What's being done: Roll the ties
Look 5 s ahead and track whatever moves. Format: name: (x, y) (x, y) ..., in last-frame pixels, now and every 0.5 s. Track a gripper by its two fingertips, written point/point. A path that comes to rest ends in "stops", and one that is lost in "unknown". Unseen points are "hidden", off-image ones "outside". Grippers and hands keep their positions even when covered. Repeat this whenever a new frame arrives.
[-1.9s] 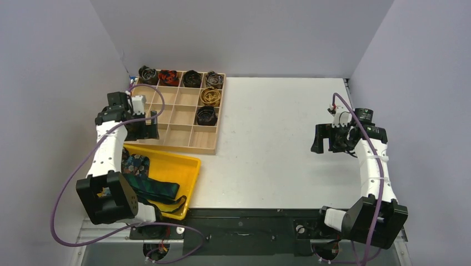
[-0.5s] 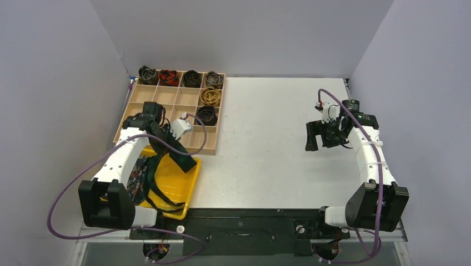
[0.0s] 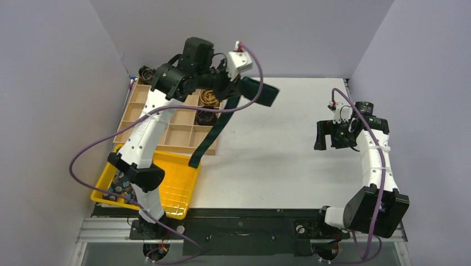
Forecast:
green striped tie: (237, 109) (292, 99) (293, 146) (293, 146) (292, 147) (289, 150) (290, 151) (297, 149) (303, 147) (308, 151) (310, 155)
robot's left gripper: (239, 92)/(240, 94) (261, 82)/(271, 93) (214, 116)/(228, 121) (210, 118)/(223, 129) (212, 124)/(222, 143) (218, 130)/(223, 151) (218, 134)/(221, 156) (242, 144)/(241, 167) (269, 149)/(274, 169) (271, 155)/(281, 171) (242, 155)/(242, 157)
robot's right gripper: (315, 148)/(335, 146) (317, 150)/(337, 149) (314, 151)/(333, 148) (301, 148)/(314, 142) (294, 145)/(300, 141) (292, 153)/(297, 148) (271, 142)/(273, 141) (318, 129)/(320, 129) (322, 157)/(323, 157) (323, 159)/(324, 158) (337, 167)/(338, 166)

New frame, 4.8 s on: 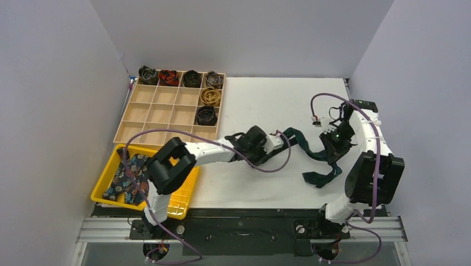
green striped tie: (313, 156) (302, 152) (297, 151) (296, 151) (288, 159) (281, 165) stops
robot's left gripper: (259, 160)/(261, 163) (222, 147)/(223, 149) (214, 157)/(215, 160) (212, 159)/(214, 162) (210, 159)/(210, 160) (197, 158)/(197, 159) (196, 162)/(196, 164) (190, 157)/(191, 162) (190, 150)/(194, 165) (194, 141)/(200, 157) (194, 136)/(201, 155)
robot's right gripper: (330, 164)/(331, 163) (332, 150)/(340, 145) (342, 166)/(353, 160) (329, 165)/(346, 160) (336, 169)/(336, 169) (350, 181)/(351, 180) (356, 155)/(361, 148) (341, 160)/(347, 158) (332, 161)/(341, 161) (325, 165)/(332, 163) (330, 161)/(331, 161)

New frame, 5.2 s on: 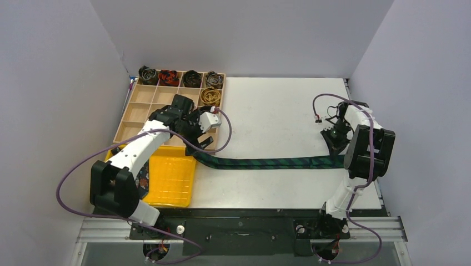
green striped tie: (280, 163) (280, 163) (280, 163) (289, 163) (298, 162) (294, 161) (291, 160) (301, 165) (308, 168) stops
robot's left gripper: (195, 132)/(203, 151) (196, 126)/(206, 145) (197, 124)/(208, 143) (196, 123)/(208, 141) (199, 121)/(211, 138) (200, 121)/(213, 137) (206, 126)/(218, 141) (218, 137)/(228, 155) (214, 132)/(226, 150) (224, 130)/(234, 150) (245, 144)/(251, 165)
robot's right gripper: (331, 158)/(332, 158) (339, 159)/(349, 158) (343, 159)/(354, 158) (351, 166)/(353, 165) (383, 158)/(385, 158) (359, 148)/(360, 148) (320, 159)/(321, 159) (344, 170)/(345, 170) (352, 157)/(359, 156) (340, 128)/(363, 120) (300, 138)/(313, 132)

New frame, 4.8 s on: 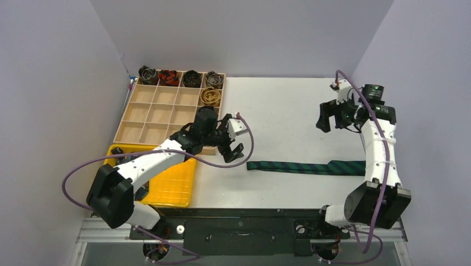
green striped tie: (311, 168) (307, 168) (304, 168) (302, 168) (302, 168) (302, 168) (301, 168) (299, 168) (297, 168) (295, 168) (293, 168)
robot's left gripper: (236, 135)/(244, 155) (251, 157)/(254, 176) (256, 161)/(257, 173) (245, 153)/(247, 173) (236, 142)/(241, 160) (234, 142)/(239, 161) (242, 155)/(245, 172) (243, 157)/(250, 162) (244, 165)/(251, 166) (248, 165)/(250, 165) (241, 161)/(246, 162)
robot's right gripper: (317, 125)/(334, 118) (296, 157)/(306, 151) (301, 164)/(308, 152) (291, 173)/(293, 158) (288, 172)/(288, 165) (285, 173)/(286, 163) (290, 153)/(296, 149) (276, 159)/(277, 159) (264, 163)/(265, 163) (263, 165)/(264, 165) (259, 166)/(260, 166)

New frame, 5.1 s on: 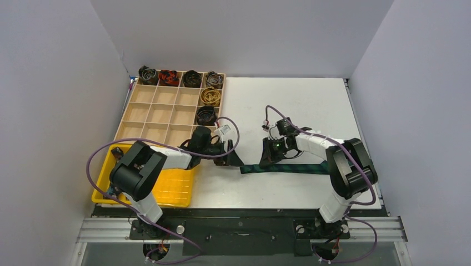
robot's left gripper: (237, 164)/(244, 165) (242, 169)/(245, 168) (248, 160)/(249, 160) (250, 160)/(250, 160) (259, 162)/(261, 162) (260, 165)/(261, 164) (260, 165)/(261, 165) (251, 154)/(257, 163) (253, 162)/(256, 179) (260, 165)/(260, 171) (251, 162)/(252, 174)
robot's right gripper: (260, 165)/(260, 165) (259, 168)/(260, 168) (252, 167)/(253, 167) (256, 159)/(259, 159) (265, 163)/(271, 163) (266, 165)/(272, 166) (262, 164)/(266, 164) (266, 166)/(267, 166) stops

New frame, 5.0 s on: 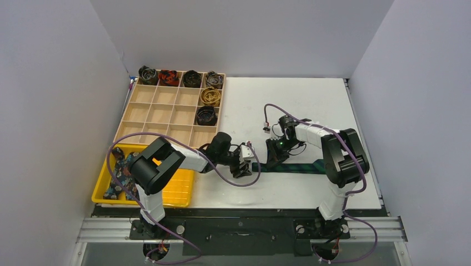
robot's left gripper: (251, 162)/(252, 174) (253, 164)/(254, 172) (260, 167)/(261, 173) (266, 164)/(267, 170) (266, 164)/(267, 171) (258, 161)/(260, 171) (260, 162)/(263, 175) (261, 165)/(262, 170) (268, 165)/(269, 170) stops

